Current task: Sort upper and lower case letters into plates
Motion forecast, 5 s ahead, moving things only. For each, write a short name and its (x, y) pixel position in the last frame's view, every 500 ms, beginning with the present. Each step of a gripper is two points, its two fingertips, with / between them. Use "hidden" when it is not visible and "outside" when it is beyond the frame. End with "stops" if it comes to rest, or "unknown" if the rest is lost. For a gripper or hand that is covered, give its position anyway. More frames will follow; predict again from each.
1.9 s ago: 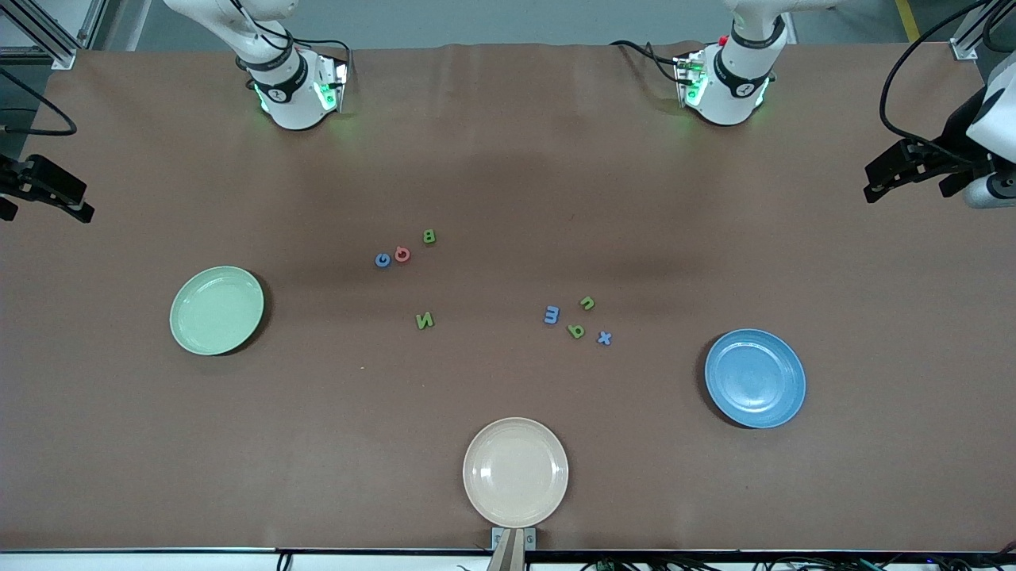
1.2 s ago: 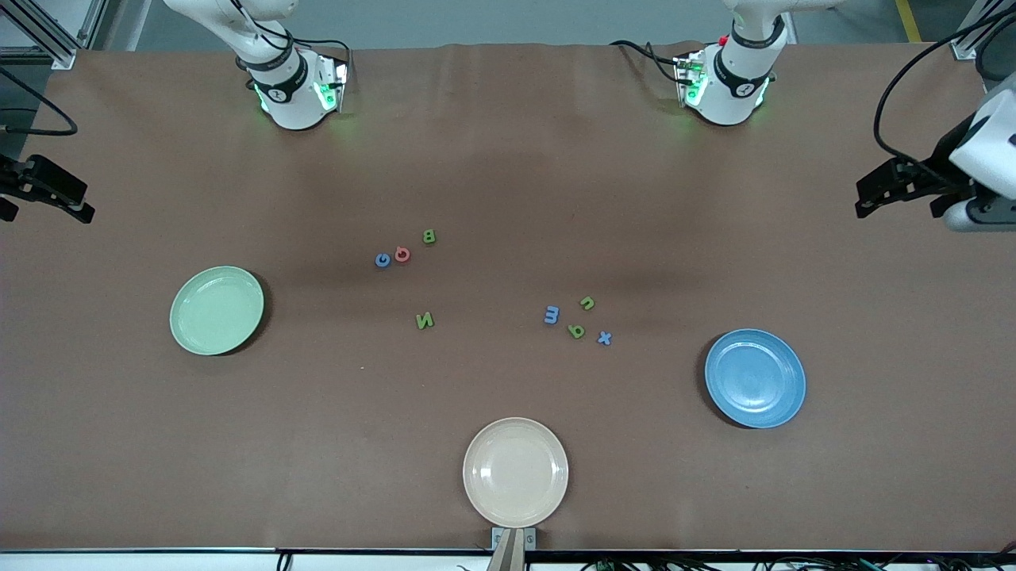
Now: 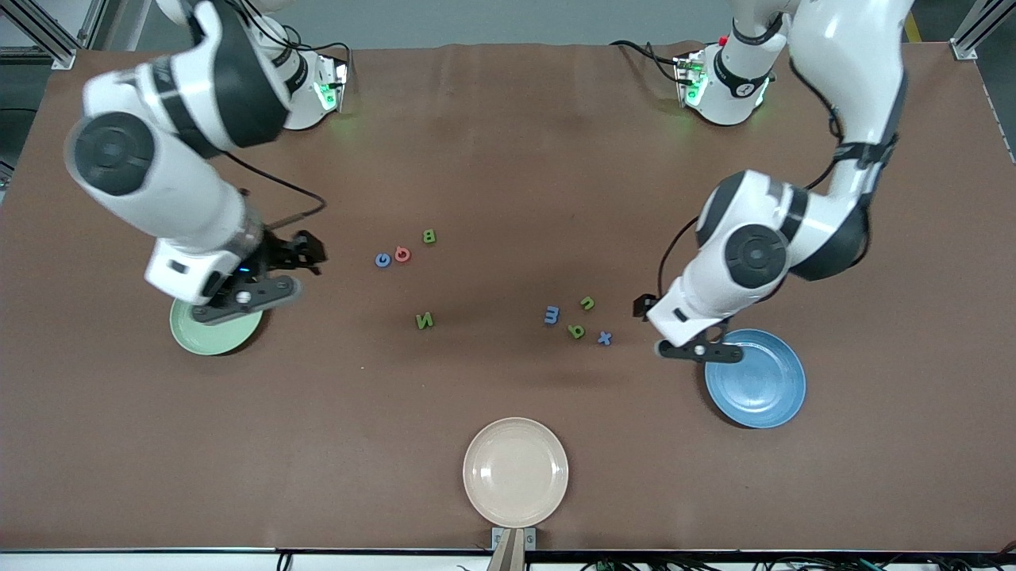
green letter N: (424, 320) (424, 320) (424, 320) (424, 320) (424, 320) (424, 320) (424, 320) hidden hidden hidden (227, 289)
blue letter x: (603, 338) hidden hidden hidden hidden hidden hidden hidden hidden (773, 371) (773, 371)
robot's left gripper: (648, 316)/(697, 320) (605, 332)/(641, 334) (597, 336)/(627, 339) (594, 336)/(619, 339) (604, 347)/(616, 348) (677, 381)/(690, 382) (757, 380)/(770, 381) (769, 372)/(788, 372) (742, 375)/(785, 371) (619, 349)/(660, 337) (579, 342)/(610, 322)
robot's right gripper: (257, 287)/(313, 270) (367, 309)/(412, 292) (403, 310)/(442, 292) (412, 317)/(450, 300) (408, 325)/(444, 308) (411, 327)/(442, 312) (419, 326)/(433, 320) (413, 323)/(426, 317) (323, 298)/(338, 292) (221, 291)/(235, 283) (219, 291)/(232, 283)

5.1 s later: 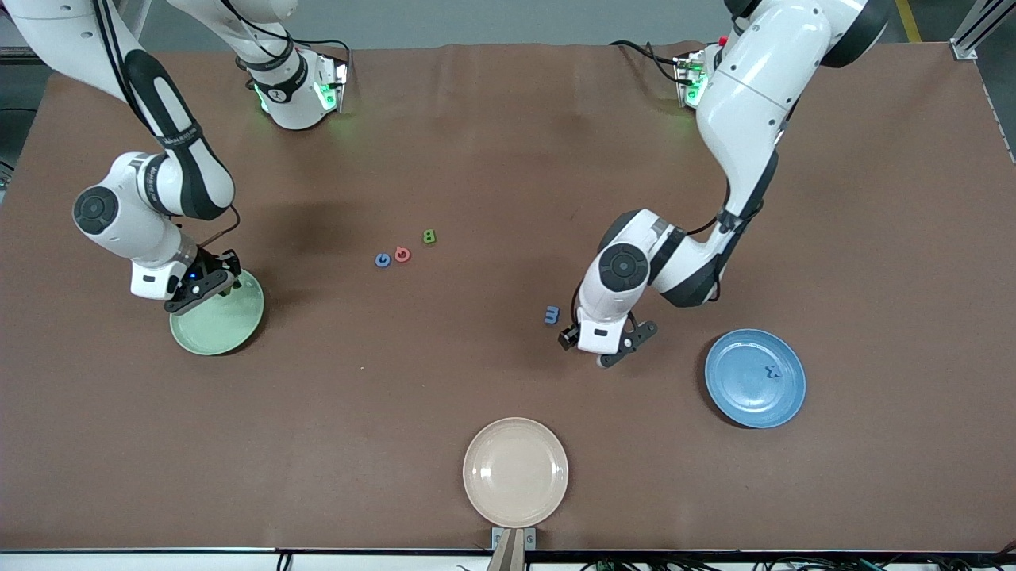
blue letter G: (383, 260) (383, 260) (383, 260) (383, 260) (383, 260) (383, 260) (383, 260) (383, 260) (383, 260) (381, 260) (339, 264)
robot's left gripper: (571, 342)/(598, 322) (563, 346)/(584, 328) (568, 342)/(581, 331) (592, 359)/(601, 352) (696, 387)/(708, 381) (750, 370)/(762, 365) (758, 366)/(782, 355) (719, 359)/(759, 338) (635, 324)/(667, 296) (584, 313)/(610, 287) (578, 312)/(598, 291)
robot's right gripper: (224, 292)/(236, 285) (231, 295)/(243, 288) (218, 302)/(248, 284) (228, 285)/(269, 274) (300, 257)/(340, 267) (359, 252)/(389, 273) (371, 252)/(396, 271) (374, 250)/(394, 266) stops

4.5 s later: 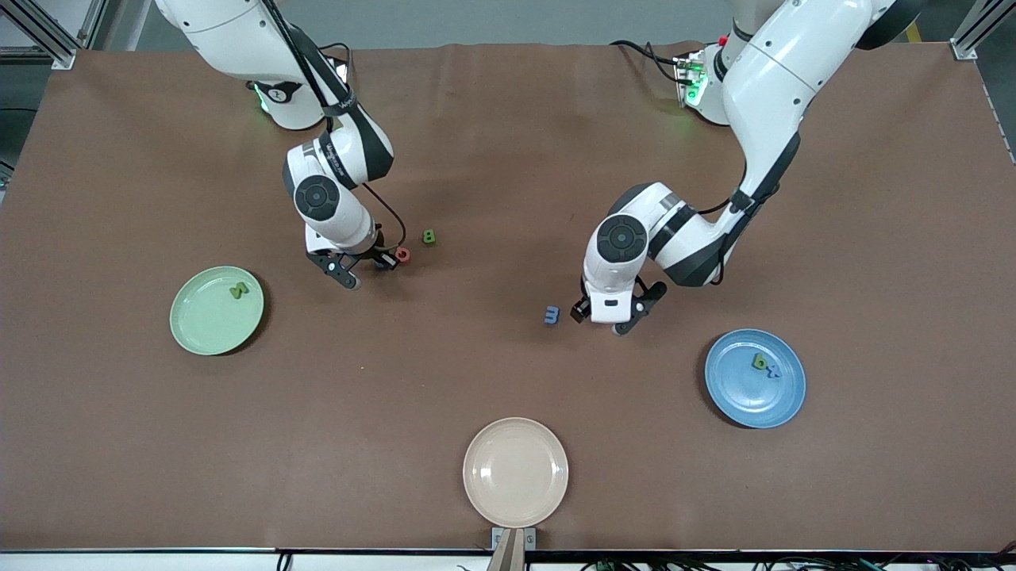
blue letter G: (383, 260) (341, 264) (299, 268) (222, 278) (188, 290) (205, 295) stops
robot's left gripper: (584, 313)/(610, 286) (578, 312)/(598, 291) (581, 310)/(598, 293) (584, 308)/(592, 300) (620, 341)/(629, 333) (694, 368)/(705, 361) (745, 367)/(756, 362) (719, 368)/(748, 355) (640, 357)/(676, 334) (582, 336)/(609, 306) (557, 330)/(577, 296)
robot's right gripper: (378, 254)/(390, 263) (378, 255)/(390, 263) (324, 256)/(338, 262) (212, 277)/(228, 277) (180, 291)/(196, 289) (198, 297)/(213, 295) (201, 295)/(216, 293) (193, 295)/(227, 290) (230, 278)/(272, 280) (328, 255)/(367, 268) (374, 253)/(408, 270)

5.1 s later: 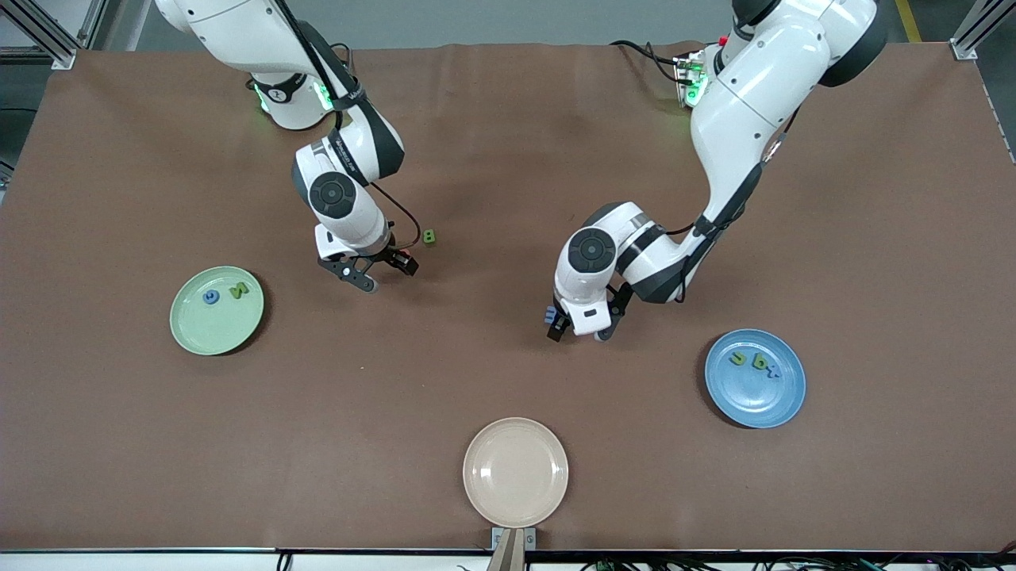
red letter Q: (402, 254) (402, 254) (402, 254) (402, 254) (402, 254) hidden hidden (235, 281) (227, 291) (211, 312) (217, 317)
blue letter m: (551, 314) hidden hidden hidden hidden hidden hidden hidden hidden (727, 365) (727, 365)
robot's left gripper: (557, 331)/(576, 297) (551, 333)/(567, 299) (547, 327)/(560, 300) (549, 326)/(556, 311) (596, 360)/(606, 345) (676, 381)/(689, 367) (731, 379)/(745, 367) (731, 377)/(746, 365) (726, 392)/(758, 365) (724, 387)/(762, 361) (770, 382)/(818, 361)
robot's right gripper: (376, 253)/(408, 270) (387, 247)/(413, 261) (389, 246)/(413, 260) (394, 248)/(409, 257) (396, 250)/(408, 257) (395, 246)/(407, 253) (387, 244)/(400, 251) (279, 268)/(295, 271) (198, 289)/(214, 289) (200, 314)/(216, 312) (209, 320)/(224, 318)

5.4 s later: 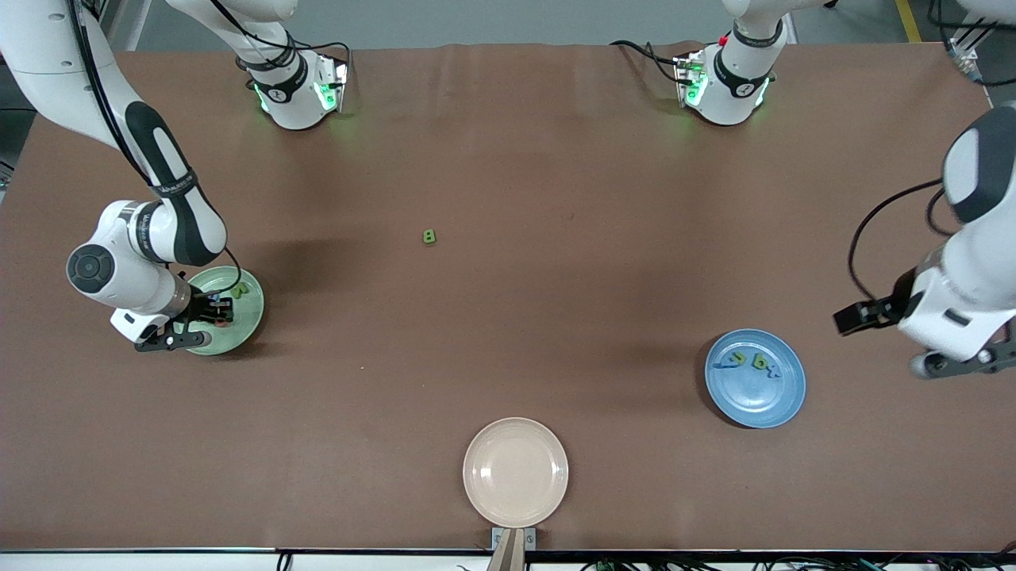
robot's left gripper: (844, 331)/(907, 319) (870, 280)/(940, 270) (876, 228)/(943, 222) (870, 222)/(935, 216) (858, 221)/(924, 217) (857, 221)/(923, 217) (858, 221)/(924, 217) (859, 223)/(925, 219) (859, 224)/(925, 220) (860, 224)/(926, 220) (845, 222)/(911, 220)
robot's right gripper: (213, 320)/(229, 318) (203, 303)/(245, 298) (313, 259)/(357, 261) (405, 249)/(445, 245) (410, 249)/(446, 236) (412, 246)/(439, 236) (417, 244)/(435, 237) (421, 243)/(432, 239) (405, 232)/(417, 229) (269, 246)/(282, 242) (201, 288)/(214, 286)

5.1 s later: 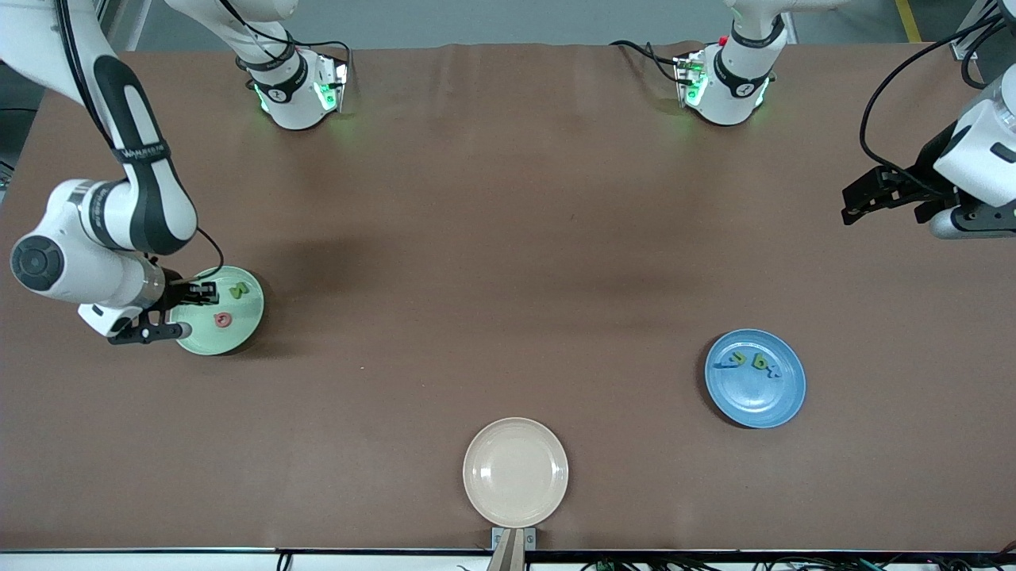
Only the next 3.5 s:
robot's right gripper: (203, 301)/(216, 300) (225, 321)/(237, 320) (232, 321)/(244, 320) (206, 297)/(246, 297) (145, 230)/(195, 234) (90, 189)/(149, 191) (18, 211)/(85, 216) (13, 219)/(80, 223)

